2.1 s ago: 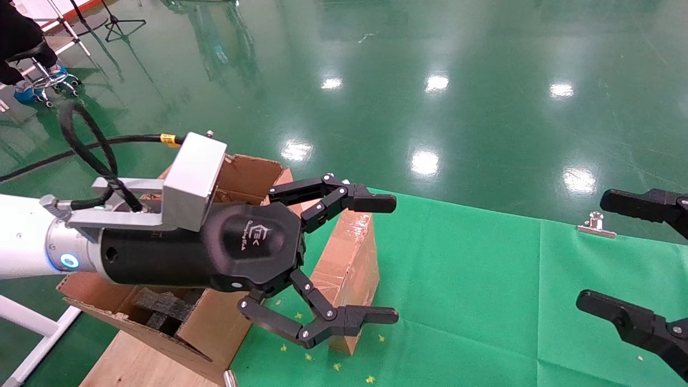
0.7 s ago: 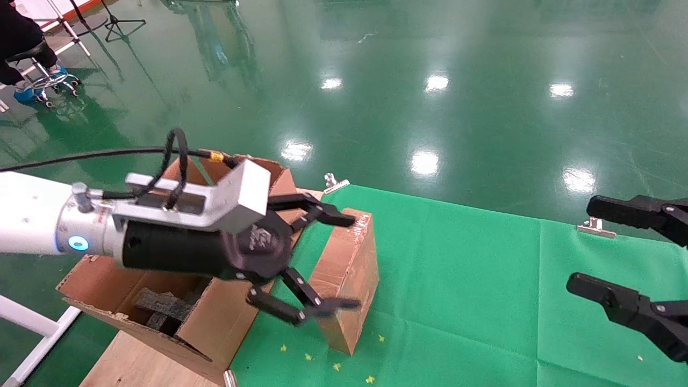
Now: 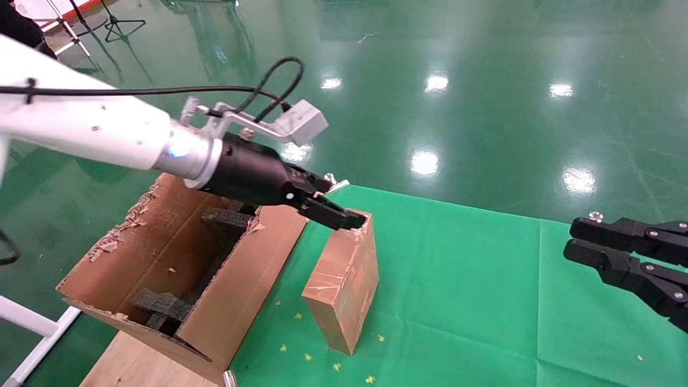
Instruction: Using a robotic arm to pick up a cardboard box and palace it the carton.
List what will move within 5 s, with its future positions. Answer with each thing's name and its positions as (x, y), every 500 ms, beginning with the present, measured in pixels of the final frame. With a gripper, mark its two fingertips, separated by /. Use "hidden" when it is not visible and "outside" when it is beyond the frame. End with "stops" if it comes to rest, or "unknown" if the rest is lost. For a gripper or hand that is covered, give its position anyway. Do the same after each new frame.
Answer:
small taped cardboard box: (342, 281) (342, 281) (342, 281) (340, 280) (334, 279) (292, 170) (141, 170) (149, 223) (157, 249) (171, 261) (192, 275)
robot's left gripper: (353, 237)/(332, 203) (362, 262)/(336, 232) (361, 265)/(335, 236) (361, 264)/(337, 238) (361, 255)/(345, 236) (295, 150)/(285, 140) (172, 153)/(163, 145) (157, 208)/(148, 202) (169, 226)/(160, 221) (170, 237)/(162, 233) (172, 237)/(159, 230)
robot's right gripper: (676, 285)/(684, 257) (677, 273)/(679, 267) (677, 272)/(679, 267) (676, 280)/(682, 260) (681, 304)/outside outside outside stops

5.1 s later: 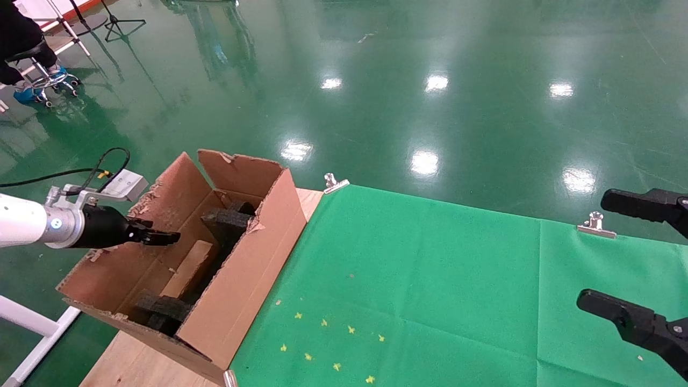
robot's left gripper: (174, 235)/(159, 227) (183, 200)/(159, 185) (200, 194)/(174, 174) (256, 198)/(237, 171) (310, 216)/(296, 177) (354, 256)/(349, 195) (378, 325)/(383, 227) (378, 331)/(385, 230) (378, 326)/(384, 227) stops

